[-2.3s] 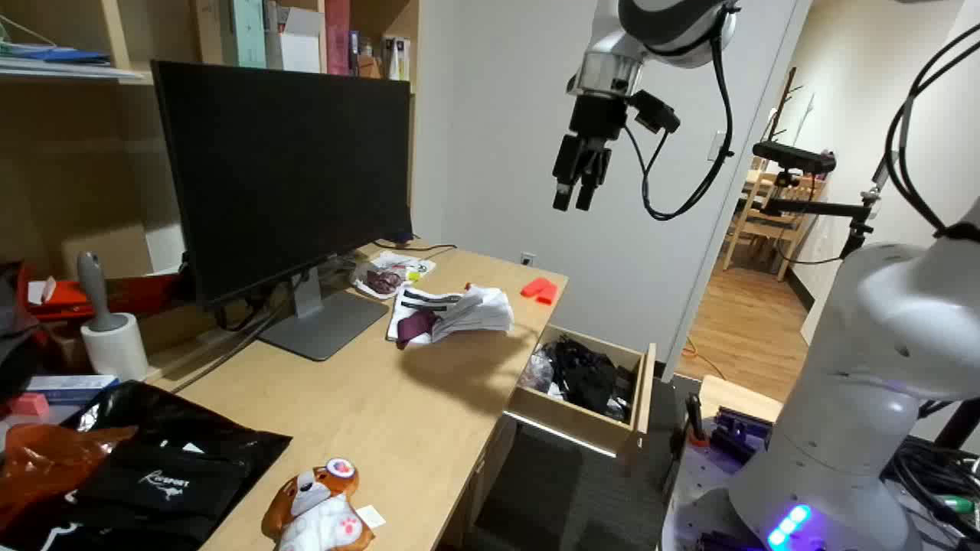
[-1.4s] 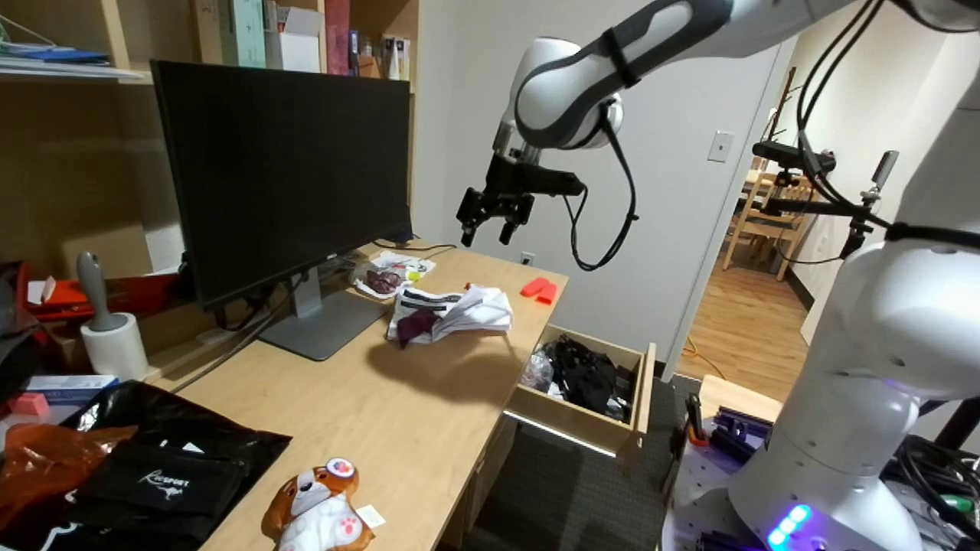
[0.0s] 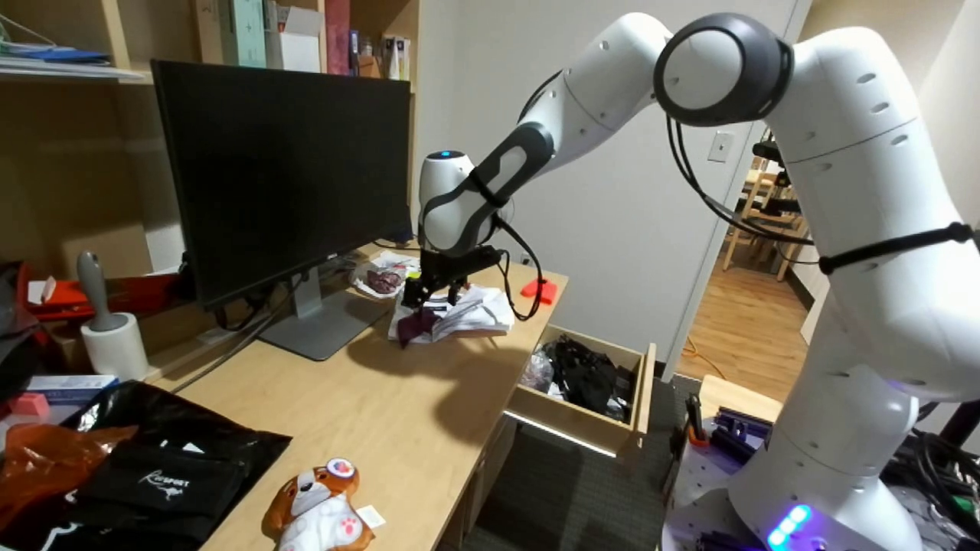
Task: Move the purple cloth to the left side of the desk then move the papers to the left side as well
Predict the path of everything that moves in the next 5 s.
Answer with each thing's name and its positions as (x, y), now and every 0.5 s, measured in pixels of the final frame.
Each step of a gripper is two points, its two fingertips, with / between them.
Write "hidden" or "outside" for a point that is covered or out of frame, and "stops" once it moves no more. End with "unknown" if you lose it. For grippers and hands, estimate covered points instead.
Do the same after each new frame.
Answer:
gripper: (452, 304)/(420, 318) (440, 305)/(410, 319) (442, 307)/(413, 323) (444, 306)/(415, 321) (459, 316)/(429, 332) (445, 323)/(413, 338) (456, 314)/(425, 327) (452, 314)/(419, 324) (433, 301)/(399, 311) (440, 299)/(405, 308) (444, 301)/(409, 310)

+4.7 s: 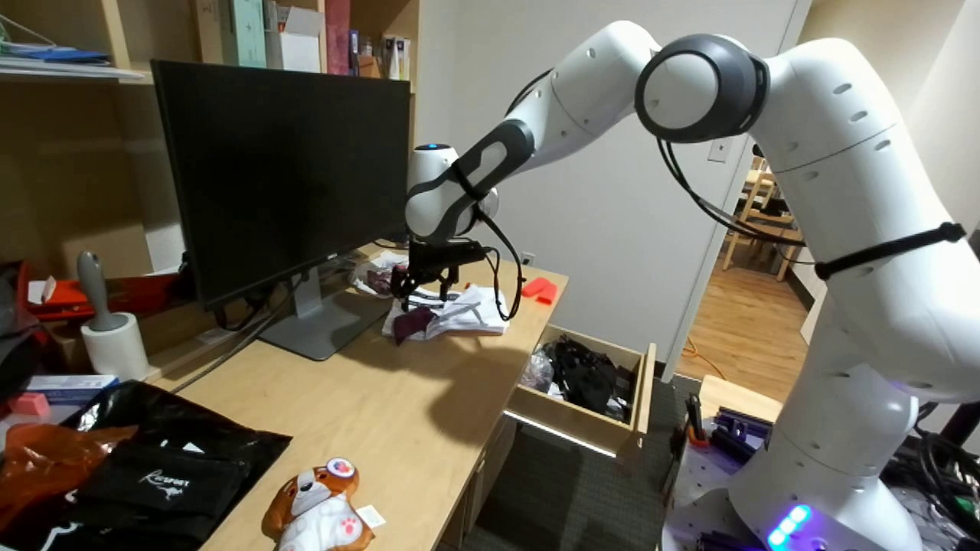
purple cloth: (412, 323) (412, 323) (412, 323) (412, 321) (411, 317) (412, 311) (415, 303) (418, 266) (456, 238) (476, 233) (457, 249)
gripper: (443, 300)/(408, 309) (445, 301)/(409, 311) (444, 308)/(409, 317) (436, 316)/(402, 326) (423, 321)/(402, 327) (414, 320)/(410, 321) (416, 309)/(413, 310) (417, 269)/(414, 269) (458, 243)/(456, 242) (479, 238)/(477, 238) (445, 263)/(443, 263)

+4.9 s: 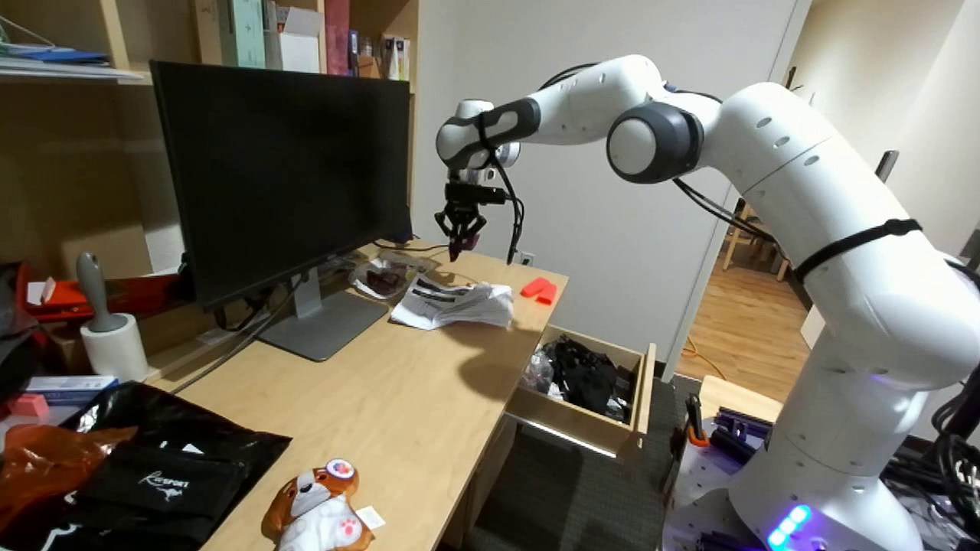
purple cloth: (462, 242) (442, 268) (421, 294) (388, 369) (376, 459) (379, 488) (372, 540) (361, 536) (357, 530) stops
brown and white plush toy: (318, 513) (318, 513) (318, 513) (318, 513) (318, 513) (316, 516) (309, 517) (299, 520) stops
gripper: (459, 251)/(457, 251) (422, 293)/(419, 294) (422, 298)/(419, 298) (391, 369)/(389, 370) (377, 453)/(375, 456) (377, 482)/(376, 486) (371, 532)/(370, 537) (360, 528)/outside (370, 497)/outside (391, 440)/(375, 490) (425, 342)/(399, 366)

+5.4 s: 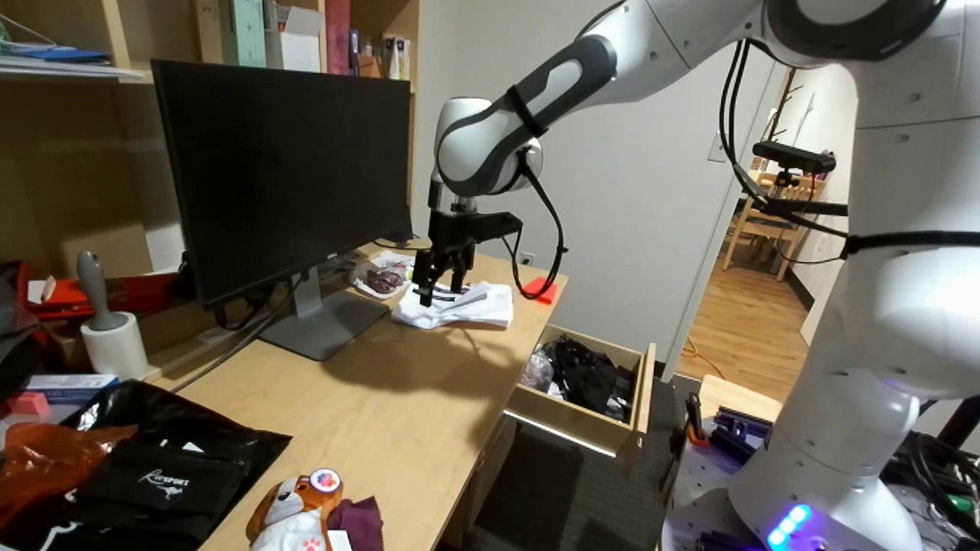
white printed papers: (452, 305) (452, 305) (452, 305) (452, 305) (452, 305) (452, 305) (452, 306) (437, 302) (419, 300) (386, 314) (348, 369)
gripper: (456, 292)/(428, 304) (473, 281)/(445, 289) (481, 276)/(449, 281) (518, 292)/(483, 292) (532, 289)/(498, 288) (525, 295)/(492, 291) (513, 310)/(480, 304) (496, 317)/(477, 313) (471, 313)/(469, 313) (441, 317)/(439, 316) (413, 351)/(411, 351)

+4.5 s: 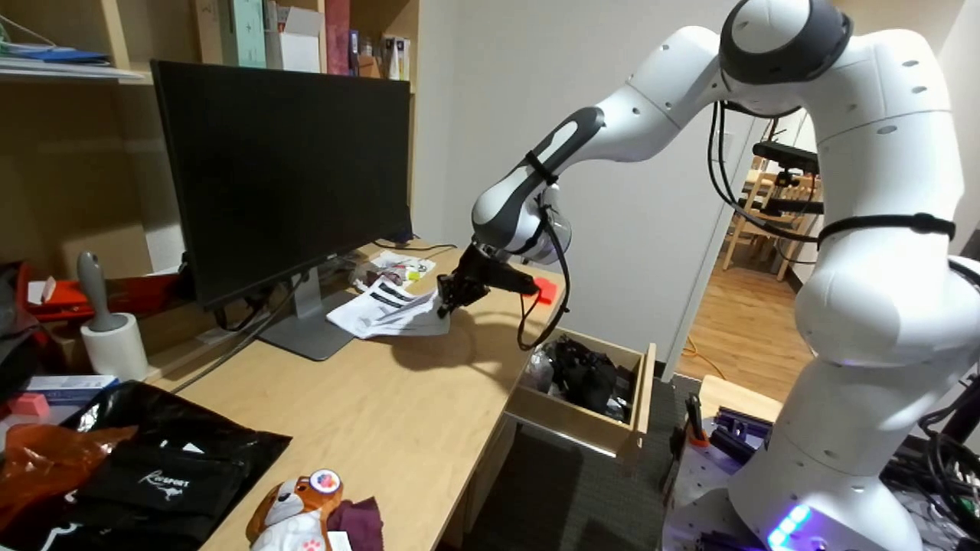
white printed papers: (389, 311) (350, 365) (340, 359) (321, 350) (298, 349) (260, 351) (194, 353) (118, 358) (46, 406) (14, 469) (82, 420)
gripper: (443, 316)/(441, 315) (414, 347)/(412, 347) (403, 364)/(401, 365) (362, 311)/(360, 312) (335, 266)/(333, 266) (260, 276)/(258, 277) (83, 239)/(78, 241) (26, 280)/(21, 283) outside outside outside

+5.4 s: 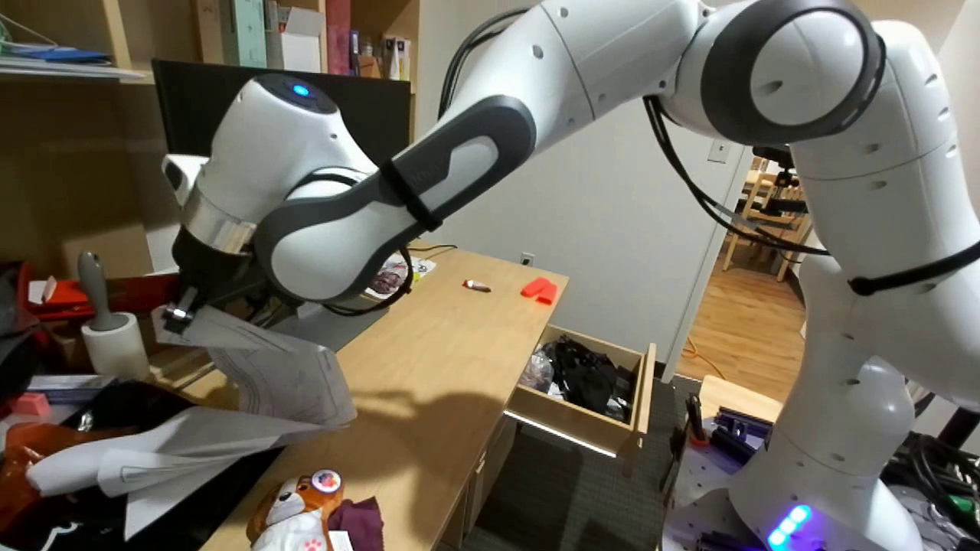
white printed papers: (214, 416) (199, 469) (197, 494) (183, 505) (214, 502) stops
gripper: (176, 325)/(174, 328) (204, 440)/(203, 444) (173, 511)/(171, 516) (177, 518)/(171, 544) (274, 448)/(269, 502) (329, 394)/(340, 454) (358, 388)/(380, 447) (383, 396)/(408, 452) (369, 400)/(396, 455) (355, 396)/(373, 454) (357, 410)/(374, 469)

